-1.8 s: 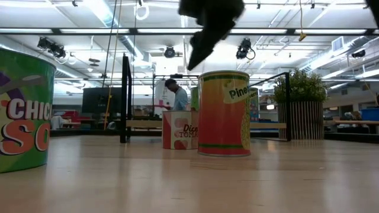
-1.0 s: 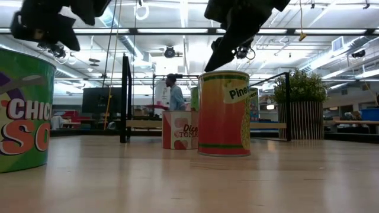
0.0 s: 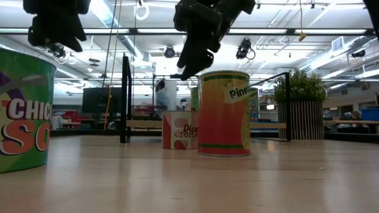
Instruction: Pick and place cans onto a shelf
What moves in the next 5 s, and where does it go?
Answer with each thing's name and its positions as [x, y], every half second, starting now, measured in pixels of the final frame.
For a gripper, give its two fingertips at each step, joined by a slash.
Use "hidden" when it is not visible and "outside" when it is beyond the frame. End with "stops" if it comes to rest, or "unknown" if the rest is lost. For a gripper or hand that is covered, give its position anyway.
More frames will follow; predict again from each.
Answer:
robot's left gripper: [81, 50]/[85, 40] [89, 57]/[95, 45] [90, 47]/[96, 32] [65, 75]/[75, 57] [31, 76]/[53, 60] [9, 59]/[38, 36] outside outside outside outside outside
robot's right gripper: [179, 66]/[182, 79] [176, 74]/[176, 85] [187, 83]/[184, 98] [181, 76]/[178, 88] [217, 87]/[203, 95] [230, 83]/[215, 93] [244, 67]/[226, 79] [266, 74]/[246, 87] [266, 68]/[247, 82] [239, 62]/[225, 76] [199, 56]/[191, 71]

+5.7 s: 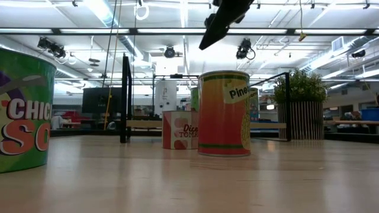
green chicken soup can: [6, 110] [6, 110] [12, 110] [75, 114] [125, 117] [137, 118] [165, 120] [171, 120] stops
diced tomatoes can: [181, 130] [181, 130] [181, 130] [181, 130] [181, 130] [185, 130] [195, 130] stops
robot's left gripper: outside outside outside [34, 90]/[41, 70] [96, 95]/[105, 85] [116, 98]/[128, 88] [133, 95]/[142, 85] [128, 91]/[135, 86] [151, 99]/[155, 94] [155, 70]/[158, 65] [121, 39]/[124, 33]
robot's right gripper: [209, 35]/[200, 49] [220, 34]/[212, 48] [222, 31]/[215, 44] [219, 27]/[211, 40] [218, 25]/[210, 38] [208, 8]/[201, 27] [214, 22]/[206, 37] [217, 38]/[205, 53] [204, 28]/[198, 48] [181, 30]/[174, 49] [176, 45]/[168, 62]

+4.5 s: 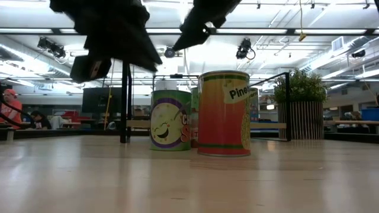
robot's left gripper: [155, 70]/[158, 65] [121, 39]/[124, 33] [116, 50]/[119, 46] [128, 63]/[131, 59] [139, 65]/[142, 62] [140, 65]/[143, 62] [142, 67]/[147, 62] [143, 69]/[150, 61] stops
robot's right gripper: [181, 30]/[174, 49] [176, 45]/[168, 62] [169, 53]/[160, 65] [195, 70]/[182, 76] [173, 65]/[174, 68] [189, 80]/[193, 82] [180, 71]/[183, 75] [183, 80]/[185, 82] [192, 84]/[192, 81] [202, 85]/[200, 84] [208, 89]/[205, 88]

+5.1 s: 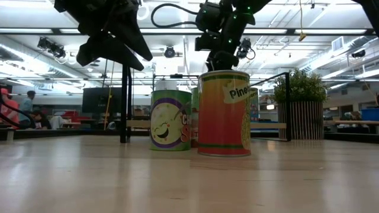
red and yellow pineapple can: [224, 114] [224, 114] [224, 114] [224, 114] [224, 114] [224, 114] [224, 114] [224, 114] [224, 114] [226, 108] [223, 83]
robot's left gripper: [143, 68]/[151, 59] [139, 68]/[147, 57] [139, 73]/[148, 62] [118, 76]/[134, 53] [104, 95]/[120, 76] [97, 95]/[113, 74] [96, 96]/[113, 76] [99, 97]/[117, 77] [100, 95]/[117, 74] [99, 96]/[117, 75] [100, 93]/[118, 71]
robot's right gripper: [210, 90]/[206, 88] [200, 67]/[199, 67] [184, 29]/[174, 42] [200, 50]/[185, 68] [253, 66]/[221, 81] [289, 83]/[253, 89] [280, 82]/[255, 85] [257, 85]/[231, 92] [259, 86]/[221, 95] [238, 94]/[204, 103] [233, 47]/[211, 63]

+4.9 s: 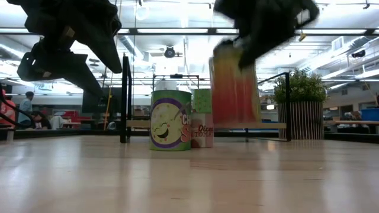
red and yellow pineapple can: [235, 88] [179, 64] [172, 78] [176, 101] stops
blue cherries can: [247, 105] [247, 105] [247, 105] [247, 105] [247, 105] [247, 105] [247, 105] [247, 105] [247, 105] [248, 105] [236, 79]
robot's left gripper: [100, 94]/[118, 73] [104, 93]/[121, 72] [84, 95]/[101, 71] [83, 98]/[99, 75] [84, 97]/[100, 74] [82, 98]/[99, 76] [83, 98]/[100, 76] [91, 98]/[107, 76] stops
robot's right gripper: [240, 70]/[216, 83] [175, 35]/[175, 48] [164, 84]/[170, 88] [170, 90]/[175, 92] [177, 74]/[181, 78] [193, 49]/[185, 61] [217, 61]/[213, 66] [231, 83]/[235, 85] [244, 92]/[248, 95] [245, 98]/[247, 99] [234, 70]/[238, 73]

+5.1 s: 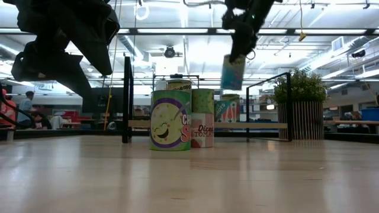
blue cherries can: [233, 72] [194, 47] [171, 63] hidden hidden hidden hidden hidden hidden hidden hidden
robot's left gripper: [91, 97]/[108, 74] [90, 98]/[107, 76] [93, 97]/[110, 76] [93, 98]/[110, 77] [92, 98]/[109, 77] [92, 98]/[109, 77] [93, 97]/[110, 76] [94, 97]/[111, 76] [97, 96]/[115, 76] [100, 94]/[117, 73] [94, 94]/[112, 71]
robot's right gripper: [230, 63]/[234, 66] [195, 34]/[198, 42] [167, 49]/[173, 55] [168, 84]/[176, 88] [170, 86]/[180, 91] [170, 85]/[180, 92] [168, 63]/[176, 71] [165, 7]/[163, 25] [223, 68]/[207, 80] [227, 109]/[205, 109] [215, 126]/[196, 120]

